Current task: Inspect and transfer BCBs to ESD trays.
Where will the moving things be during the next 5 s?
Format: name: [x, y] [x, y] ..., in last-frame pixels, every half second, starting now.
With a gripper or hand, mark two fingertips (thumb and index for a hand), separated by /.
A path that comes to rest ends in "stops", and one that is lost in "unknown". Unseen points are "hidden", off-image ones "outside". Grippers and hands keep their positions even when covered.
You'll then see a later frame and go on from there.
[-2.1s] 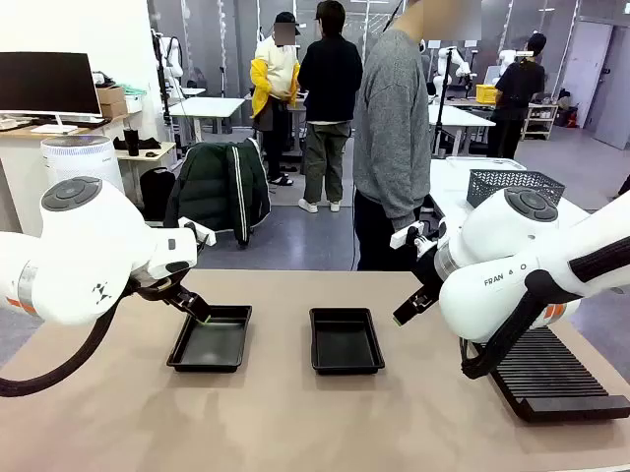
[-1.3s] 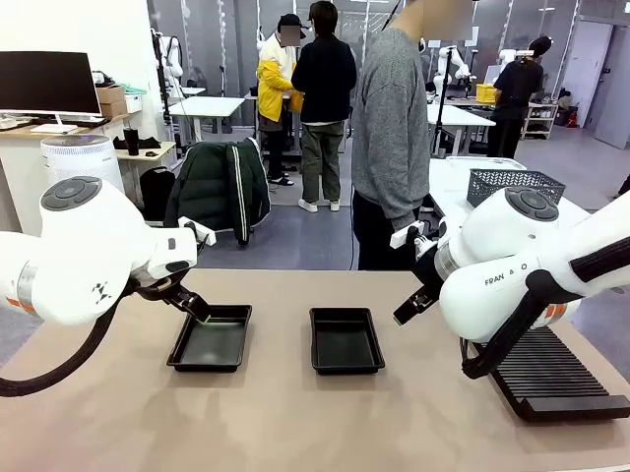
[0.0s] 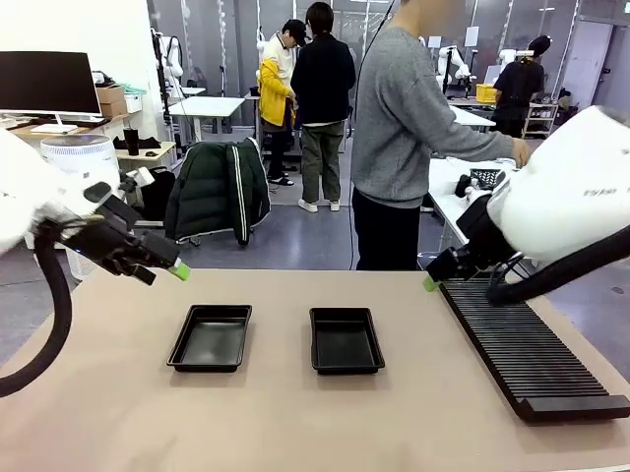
hand on the left: [527, 161]/[534, 165] [516, 184]/[523, 189] [510, 193]/[519, 198] [506, 182]/[515, 188] [496, 157]/[502, 162] [485, 131]/[489, 137] [485, 127]/[490, 132] [483, 127]/[490, 132] [481, 126]/[489, 132] [481, 126]/[490, 133] [492, 129]/[498, 135]
hand on the right: outside outside outside outside outside outside [479, 119]/[488, 113] [477, 121]/[486, 116] [475, 124]/[482, 119] [472, 126]/[479, 123] [469, 129]/[474, 129]
robot's left gripper: [187, 278]/[156, 280] [177, 251]/[153, 270] [138, 219]/[137, 256] [94, 204]/[110, 250] [75, 201]/[93, 249] [58, 199]/[80, 248] [56, 207]/[78, 257] stops
robot's right gripper: [461, 278]/[427, 287] [472, 271]/[442, 261] [487, 260]/[471, 230] [512, 270]/[509, 228] [540, 267]/[548, 220] [557, 264]/[574, 216] [561, 265]/[580, 217] stops

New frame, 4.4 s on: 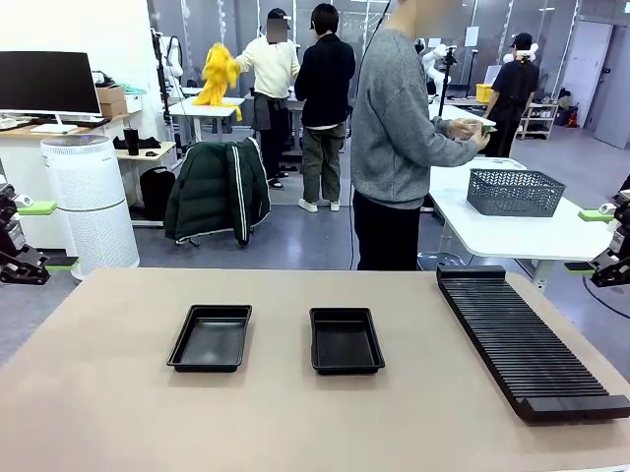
green circuit board: [483, 128] [489, 130] [495, 132] [499, 133] [504, 135] hidden hidden hidden hidden [495, 127] [497, 128]
hand on the left: [479, 125]/[488, 133] [490, 129]/[497, 134] [501, 132]/[505, 136] [508, 134]/[511, 137] [512, 132]/[515, 137] [502, 127]/[506, 134] [504, 120]/[510, 129] [499, 122]/[507, 131] [495, 123]/[503, 133] [490, 125]/[500, 135] [501, 132]/[502, 137]
hand on the right: [472, 126]/[479, 122] [469, 129]/[475, 128] [466, 132]/[471, 134] [466, 132]/[471, 136] [474, 123]/[482, 125] outside [487, 120]/[499, 119] [485, 123]/[495, 121] [483, 126]/[491, 123] [480, 129]/[487, 125] [465, 122]/[472, 133]
robot's right gripper: [565, 268]/[579, 220] [565, 268]/[578, 219] [566, 265]/[581, 218] [574, 266]/[591, 218] stops

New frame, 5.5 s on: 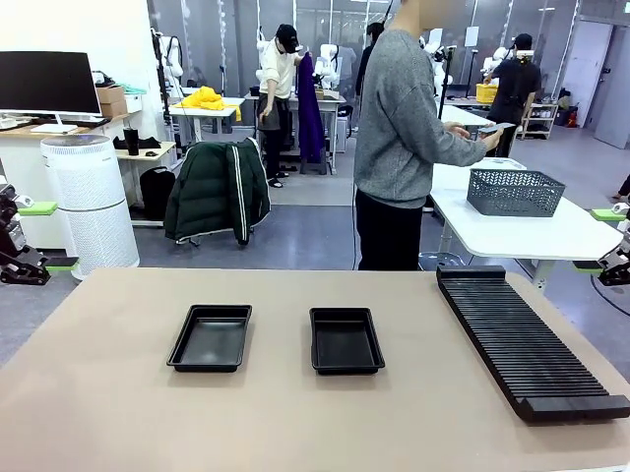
green circuit board: [497, 128] [474, 136] [460, 150] [453, 170] [445, 190] [517, 240] [515, 312] [517, 318] [518, 324] stops
hand on the left: [501, 131]/[502, 136] [474, 130]/[477, 146] [450, 142]/[454, 160] [427, 162]/[431, 178] [404, 182]/[408, 196] [369, 204]/[374, 213] [367, 206]/[375, 210] [365, 206]/[373, 211] [361, 207]/[370, 212] [357, 204]/[365, 211] [372, 207]/[376, 211]
hand on the right: [463, 126]/[471, 135] [461, 127]/[466, 130] [458, 140]/[463, 142] [454, 161]/[460, 165] [451, 182]/[457, 189] [517, 223]/[523, 236] [514, 292]/[518, 303] [515, 296]/[528, 308] [516, 300]/[541, 313] [459, 223]/[470, 226] [437, 208]/[449, 209]
robot's right gripper: [573, 266]/[590, 218] [573, 266]/[590, 218] [573, 266]/[590, 218] [573, 266]/[590, 218] [573, 266]/[590, 218] [573, 266]/[590, 218] [573, 266]/[590, 218] [573, 266]/[590, 218] [573, 266]/[590, 218] [574, 263]/[591, 216] [579, 244]/[586, 204]

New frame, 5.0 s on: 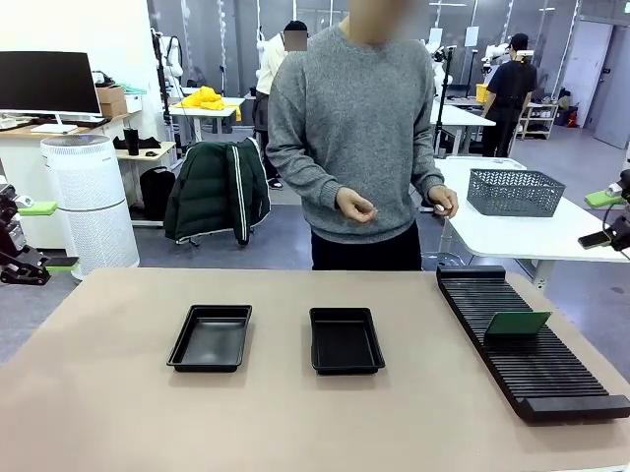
hand on the left: [372, 207]/[376, 211] [398, 200]/[400, 206] [423, 186]/[424, 192] [456, 156]/[458, 161] [491, 137]/[497, 140] [504, 169]/[511, 174] [511, 189]/[519, 194] [511, 189]/[519, 194] [508, 175]/[515, 181] [502, 142]/[506, 150] [488, 133]/[496, 143]
hand on the right: [437, 208]/[449, 209] [431, 199]/[443, 200] outside [423, 169]/[433, 167] outside outside outside outside outside [478, 126]/[494, 123] [479, 128]/[494, 123]
robot's right gripper: [579, 244]/[586, 204] [586, 246]/[587, 231] [578, 235]/[588, 242] [574, 230]/[599, 250] [574, 229]/[606, 251] [574, 229]/[606, 251] [560, 242]/[590, 265] [545, 264]/[572, 290] [531, 278]/[557, 307] [517, 287]/[539, 318] [512, 295]/[531, 326]

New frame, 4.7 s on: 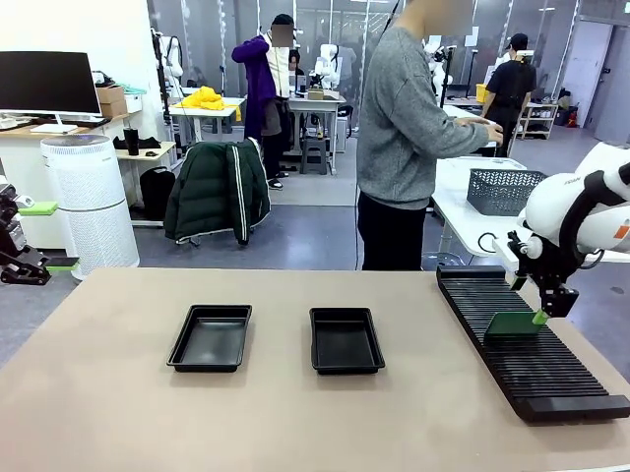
green circuit board: [518, 324] [518, 324] [518, 324] [518, 324] [518, 324] [518, 324] [518, 324] [518, 323] [518, 322] [521, 313] [535, 292]
green circuit board: [488, 142] [485, 140] [481, 138] [490, 138] [502, 136] [501, 134] [505, 136] [505, 136] [505, 137] [505, 140] [500, 148]
hand on the left: [499, 129]/[503, 138] [481, 136]/[492, 147] [463, 143]/[480, 155] [474, 138]/[488, 153] [497, 131]/[505, 147] [509, 130]/[508, 144] [511, 140]/[510, 145] [513, 139]/[512, 144] [513, 139]/[512, 145] stops
robot's right gripper: [514, 291]/[535, 322] [512, 298]/[529, 328] [513, 306]/[524, 326] [516, 315]/[521, 324] [517, 318]/[519, 321] [517, 320]/[518, 321] [517, 320]/[518, 322] [518, 320]/[518, 321] [519, 319]/[519, 319] [521, 310]/[522, 311] [536, 289]/[536, 289]

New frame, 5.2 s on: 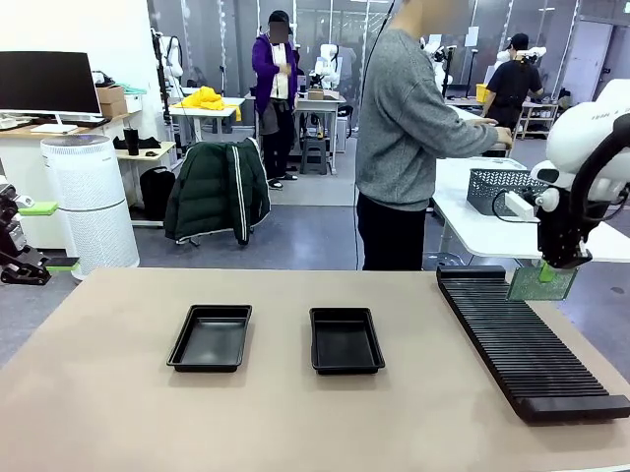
green circuit board: [541, 283] [553, 268] [556, 263] [556, 263] [556, 263] [549, 256] [532, 248] [477, 242] [413, 241] [363, 247] [313, 252]
hand on the left: [509, 135]/[511, 147] [505, 132]/[509, 143] [504, 142]/[513, 150] [500, 154]/[505, 162] [487, 151]/[490, 160] [485, 148]/[488, 157] [470, 131]/[476, 139] [444, 128]/[448, 136] outside outside [510, 187]/[519, 191]
hand on the right: [485, 125]/[497, 122] outside [493, 132]/[506, 126] [482, 143]/[489, 144] outside outside [463, 144]/[470, 143] [435, 150]/[440, 152] outside outside outside
robot's right gripper: [542, 280]/[542, 280] [554, 264]/[554, 264] [556, 257]/[556, 258] [556, 258]/[556, 258] [556, 258]/[556, 258] [548, 250]/[549, 250] [530, 242]/[530, 242] [479, 236]/[479, 236] [415, 234]/[415, 234] [371, 234]/[371, 234] [317, 246]/[316, 245]

